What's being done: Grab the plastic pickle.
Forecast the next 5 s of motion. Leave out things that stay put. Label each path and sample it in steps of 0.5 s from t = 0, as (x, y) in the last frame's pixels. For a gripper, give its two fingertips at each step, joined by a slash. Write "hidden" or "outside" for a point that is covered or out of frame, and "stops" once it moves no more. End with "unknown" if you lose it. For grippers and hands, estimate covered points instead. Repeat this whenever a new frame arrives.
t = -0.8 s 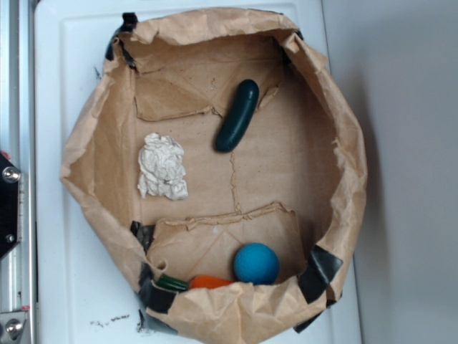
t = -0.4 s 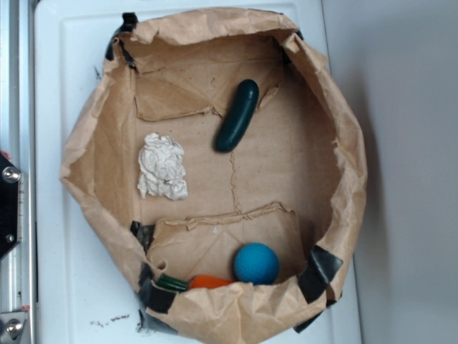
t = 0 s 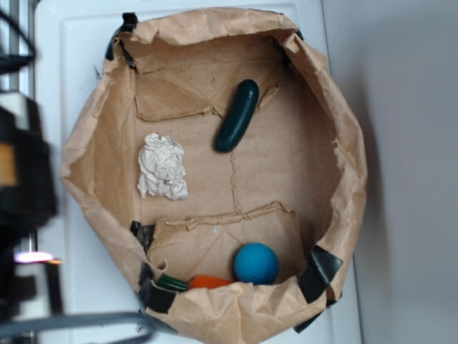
dark green plastic pickle: (238, 116) (238, 116) (238, 116) (238, 116) (238, 116) hidden hidden hidden hidden hidden (247, 106)
black robot gripper: outside (122, 158)/(200, 140) (122, 152)/(201, 134) (124, 149)/(201, 127) (175, 138)/(236, 109) (221, 126)/(274, 104) (220, 125)/(267, 105) (218, 125)/(260, 106) (225, 123)/(253, 109) (229, 119)/(253, 108) (232, 111)/(261, 102)

